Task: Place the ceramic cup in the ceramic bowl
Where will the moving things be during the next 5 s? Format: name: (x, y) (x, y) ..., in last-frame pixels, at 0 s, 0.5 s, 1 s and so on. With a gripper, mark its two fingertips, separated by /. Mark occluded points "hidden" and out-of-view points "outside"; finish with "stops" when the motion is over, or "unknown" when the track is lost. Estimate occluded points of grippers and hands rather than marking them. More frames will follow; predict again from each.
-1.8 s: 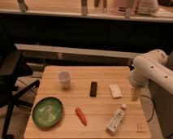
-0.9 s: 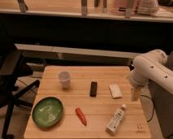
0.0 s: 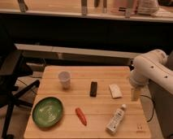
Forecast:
robot's right gripper: (133, 100)/(128, 81) (124, 95)/(119, 76) (120, 93)/(114, 74) (110, 91)/(102, 73) (106, 89)/(97, 71) (102, 87)/(93, 70) (99, 85)/(89, 69) (94, 84)/(84, 69) (92, 83)/(81, 68) (90, 82)/(78, 68) (87, 82)/(76, 68)

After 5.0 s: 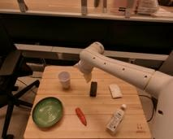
robot's right gripper: (87, 82)/(76, 68) (85, 82)/(72, 70) (81, 83)/(68, 72) (80, 85)/(66, 75) (80, 87)/(66, 77) (80, 88)/(66, 78) (80, 88)/(67, 79) (80, 89)/(67, 79) stops

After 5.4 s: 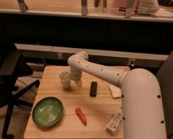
translucent plastic cup: (65, 80) (66, 80) (66, 80) (66, 81) (63, 83) (60, 86) (57, 89) (55, 91) (55, 93) (55, 94) (55, 95)
robot's right gripper: (79, 89)/(66, 81) (78, 89)/(67, 82) (73, 87)/(71, 85) (71, 86)/(70, 85) (69, 86)/(68, 86) (66, 89)/(65, 88) (64, 92)/(63, 92) (63, 95)/(62, 95) (63, 97)/(61, 97) (62, 98)/(61, 98) (63, 99)/(61, 99)

